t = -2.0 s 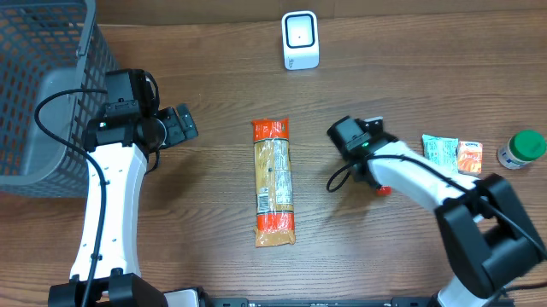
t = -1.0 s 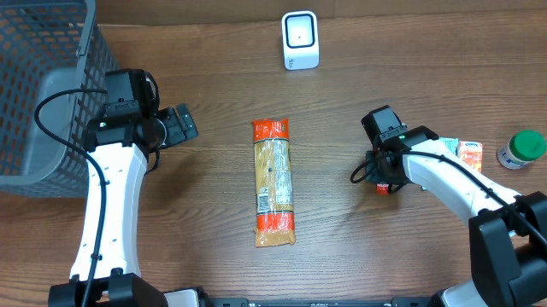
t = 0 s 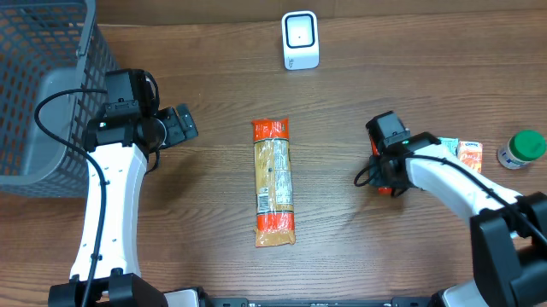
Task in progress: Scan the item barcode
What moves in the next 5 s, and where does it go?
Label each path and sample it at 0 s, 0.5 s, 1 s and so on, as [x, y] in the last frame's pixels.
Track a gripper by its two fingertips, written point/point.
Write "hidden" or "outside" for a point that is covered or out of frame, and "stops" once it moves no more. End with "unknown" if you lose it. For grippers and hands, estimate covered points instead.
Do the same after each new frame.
red stick sachet: [381, 162] [381, 162] [380, 162] [379, 162] [379, 162] [379, 162] [379, 162] [376, 161] [371, 159] [369, 157] [367, 155]
left gripper: [194, 135]/[184, 106] [194, 135]/[184, 106] [195, 135]/[184, 106] [217, 154]/[211, 135] [247, 181]/[247, 177] [244, 190]/[244, 186] [244, 186]/[244, 183] [244, 183]/[244, 179] stops
right gripper: [378, 179]/[390, 177] [383, 176]/[390, 171] [382, 177]/[387, 170] [378, 179]/[382, 171] [377, 179]/[380, 171] [377, 177]/[379, 169] [379, 172]/[382, 164] [363, 185]/[366, 175] [335, 195]/[339, 184] [339, 181]/[341, 169] [342, 167]/[343, 155]

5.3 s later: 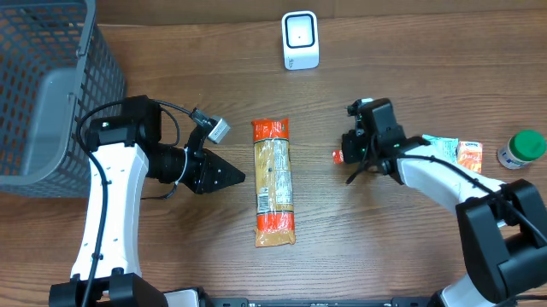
red stick sachet: [366, 153] [366, 154] [366, 155] [365, 159] [365, 159] [363, 159] [364, 159] [365, 159] [354, 166] [322, 166] [318, 153]
right gripper: [344, 159]/[344, 147] [389, 134]/[391, 125] [382, 157]/[385, 150] [385, 175]/[386, 167] [365, 178]/[368, 170] [365, 176]/[377, 166] [368, 174]/[380, 165] [370, 175]/[378, 168] [361, 178]/[365, 173] [328, 181]/[329, 177] [322, 170]/[323, 165]

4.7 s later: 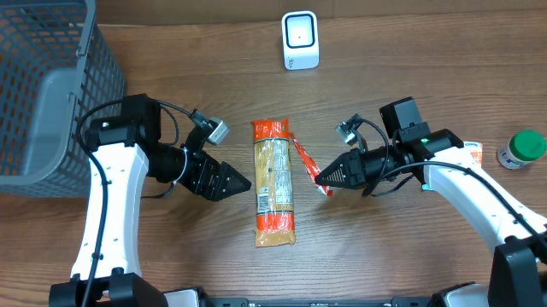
red stick sachet: [311, 165] [323, 145] [335, 125] [347, 104] [337, 70] [344, 61] [344, 80] [340, 111] [330, 135] [318, 129] [308, 128]
left gripper: [250, 187]/[250, 182] [249, 186]/[249, 182] [247, 186]/[247, 182] [245, 186]/[245, 182] [244, 187]/[244, 182] [244, 186]/[244, 182] [251, 162]/[251, 158] [261, 152]/[261, 147] [287, 169]/[287, 164] [292, 172]/[292, 166] [290, 167]/[290, 161]
right gripper: [315, 182]/[316, 177] [327, 161]/[327, 157] [338, 141]/[338, 138] [350, 121]/[350, 118] [339, 97]/[339, 93] [345, 92]/[345, 87] [347, 113]/[347, 108] [345, 137]/[345, 132] [336, 157]/[336, 152] [326, 152]/[326, 148] [315, 151]/[315, 146]

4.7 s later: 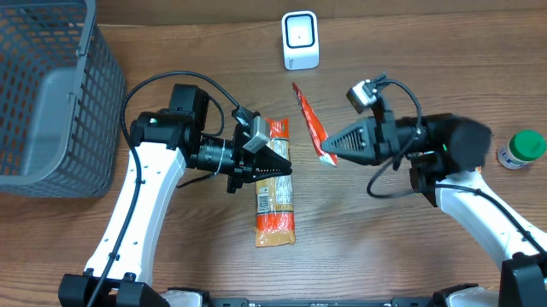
red stick sachet: [314, 125] [304, 131] [302, 132] [305, 135] [315, 122] [326, 77] [322, 50] [313, 45] [311, 43] [308, 41] [321, 67]
left gripper: [291, 171]/[291, 165] [289, 164]/[289, 158] [289, 149]/[288, 141] [274, 137]/[273, 132] [244, 125]/[244, 116] [219, 129]/[221, 107] [214, 133]/[218, 105] [218, 139]/[221, 105] stops
right gripper: [321, 148]/[321, 143] [311, 153]/[311, 148] [309, 153]/[309, 149] [310, 154]/[310, 150] [316, 139]/[317, 135] [328, 97]/[332, 93] [325, 70]/[329, 67] [313, 64]/[319, 61] [310, 62]/[316, 60] [308, 61]/[313, 58] [320, 76]/[328, 74]

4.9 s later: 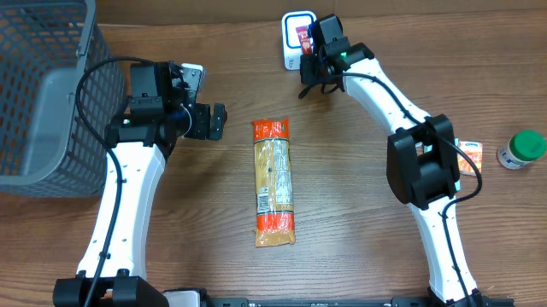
red stick sachet: [308, 54] [376, 119] [411, 167] stops
left gripper: [218, 139]/[221, 105] [218, 139]/[221, 105] [218, 139]/[221, 105] [218, 139]/[221, 105] [218, 139]/[221, 105] [218, 139]/[221, 105] [218, 139]/[221, 105] [218, 139]/[221, 105] [218, 139]/[221, 105] [219, 138]/[223, 105] [222, 140]/[224, 117]
right gripper: [307, 72]/[312, 69] [375, 92]/[393, 94] [418, 128]/[448, 136] [379, 134]/[419, 143] [309, 154]/[349, 156] [268, 169]/[303, 169] [268, 170]/[302, 169] [268, 171]/[301, 169] [268, 171]/[301, 169] [265, 167]/[299, 167] [266, 163]/[291, 165]

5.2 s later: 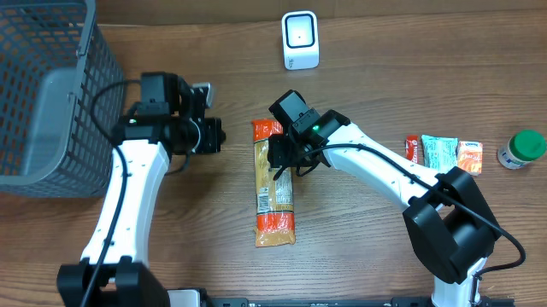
spaghetti pack with orange ends: [273, 182] [273, 182] [273, 182] [272, 183] [268, 184] [265, 184] [262, 184] [260, 184] [264, 186] [285, 182] [308, 142]
left gripper: [222, 143]/[223, 130] [241, 179]/[239, 170] [250, 182]/[249, 175] [250, 182]/[249, 174] [249, 182]/[248, 174] [247, 182]/[246, 174] [245, 182]/[245, 174] [243, 181]/[243, 173] [235, 169]/[234, 159] [211, 149]/[208, 130] [193, 144]/[186, 117]
right gripper: [271, 164]/[286, 165] [272, 168]/[286, 169] [274, 168]/[283, 167] [264, 169]/[274, 170] [259, 171]/[271, 172] [255, 171]/[269, 172] [252, 171]/[266, 172] [248, 171]/[264, 172] [252, 176]/[268, 174] [272, 177]/[290, 169] [293, 143]/[313, 128]

